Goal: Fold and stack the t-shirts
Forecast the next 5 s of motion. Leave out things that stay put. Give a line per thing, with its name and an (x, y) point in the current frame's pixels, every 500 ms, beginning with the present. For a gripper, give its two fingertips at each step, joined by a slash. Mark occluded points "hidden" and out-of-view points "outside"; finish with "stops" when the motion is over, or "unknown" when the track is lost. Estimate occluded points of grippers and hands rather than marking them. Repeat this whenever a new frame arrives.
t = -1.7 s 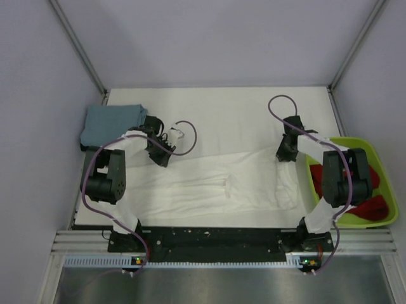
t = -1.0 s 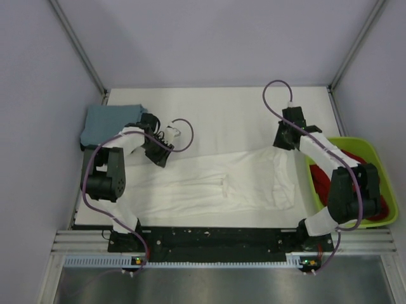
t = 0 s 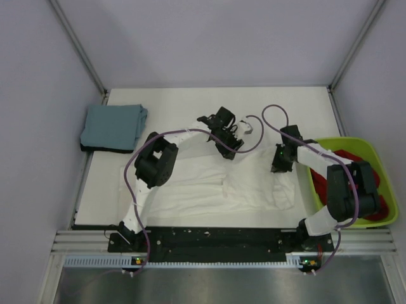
white t-shirt with floral print: (210, 184) (209, 185) (209, 186) (209, 186) (209, 186) (209, 186) (209, 186) (210, 187) (214, 171) (216, 162) (213, 163)
robot's left gripper: (229, 152)/(233, 159) (230, 152)/(234, 157) (231, 152)/(236, 159) (232, 154)/(236, 163) (236, 163)/(236, 163) (235, 162)/(235, 162) (235, 162)/(235, 162) (235, 161)/(235, 162) (209, 132)/(213, 139) (153, 162)/(155, 164) (147, 178)/(148, 179)
robot's right gripper: (272, 170)/(274, 171) (276, 175)/(276, 175) (277, 176)/(279, 177) (275, 173)/(280, 175) (277, 174)/(277, 174) (280, 180)/(280, 180) (278, 173)/(283, 175) (273, 159)/(274, 159) (268, 130)/(268, 130) (261, 104)/(262, 105) (274, 152)/(274, 153)

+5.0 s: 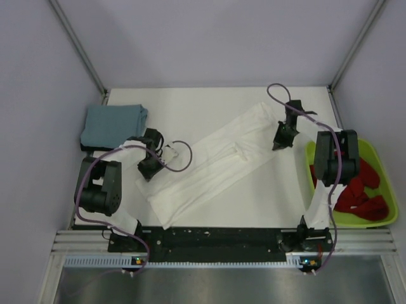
white t-shirt with floral print: (213, 163) (234, 157) (234, 157) (234, 157) (234, 157) (235, 152) (238, 140) (239, 136) stops
robot's left gripper: (149, 180)/(150, 181) (185, 202)/(184, 206) (187, 194)/(184, 207) (187, 198)/(183, 212) (187, 203)/(187, 203) (186, 197)/(186, 197) (207, 150)/(207, 150) (211, 137)/(211, 137) (209, 127)/(211, 134) (200, 115)/(204, 124) (203, 161)/(200, 174)
robot's right gripper: (274, 149)/(274, 149) (270, 110)/(270, 110) (242, 124)/(251, 115) (240, 222)/(235, 207) (237, 226)/(236, 224) (239, 213)/(239, 213) (256, 165)/(256, 164) (260, 151)/(260, 151) (260, 146)/(263, 141) (262, 128)/(269, 121) (249, 187)/(250, 175)

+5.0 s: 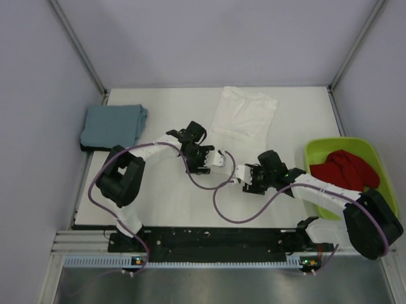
white t-shirt with floral print: (239, 136) (239, 136) (236, 149) (234, 155) (233, 157) (233, 158) (234, 156) (235, 154) (228, 145) (223, 140) (223, 140)
robot's left gripper: (203, 160)/(200, 174) (201, 163)/(201, 163) (189, 172)/(189, 172) (190, 163)/(190, 163) (213, 129)/(213, 129) (220, 125)/(220, 125) (215, 107)/(222, 118) (196, 129)/(204, 136) (189, 154)/(196, 161) (182, 130)/(193, 136) (191, 130)/(207, 132)
robot's right gripper: (250, 187)/(251, 175) (249, 181)/(249, 180) (247, 190)/(247, 190) (254, 181)/(254, 181) (267, 154)/(267, 154) (270, 148)/(271, 147) (276, 138)/(280, 136) (272, 147)/(277, 148) (257, 143)/(260, 143) (251, 131)/(257, 132) (249, 138)/(260, 140)

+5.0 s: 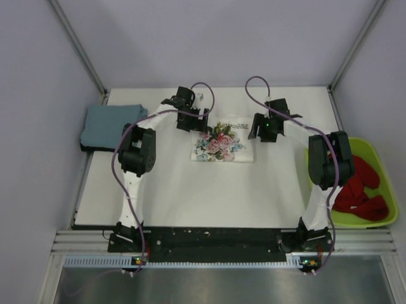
white t-shirt with floral print: (223, 140) (219, 140) (196, 138) (153, 132) (131, 125) (120, 120) (114, 120) (110, 120) stops
robot's left gripper: (191, 130)/(207, 132) (207, 130)/(207, 130) (176, 123)/(176, 123) (140, 111)/(140, 111) (120, 96)/(120, 96) (103, 92)/(103, 92) (103, 99)/(103, 99) (89, 101)/(90, 102) (98, 101)/(108, 110) (131, 126)/(140, 134) (134, 136)/(139, 140)
robot's right gripper: (248, 138)/(260, 140) (246, 138)/(258, 141) (254, 127)/(274, 129) (261, 130)/(282, 130) (263, 130)/(285, 130) stops

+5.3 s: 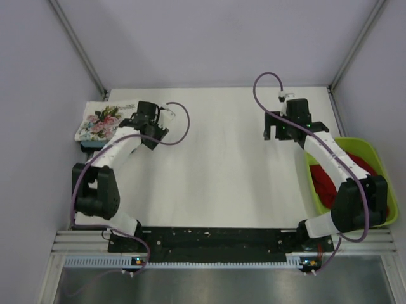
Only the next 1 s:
robot's left gripper: (144, 137)/(153, 145) (155, 152)/(169, 158) (160, 144)/(174, 149)
robot's right gripper: (265, 134)/(287, 133) (268, 142)/(290, 142) (274, 145)/(296, 145)

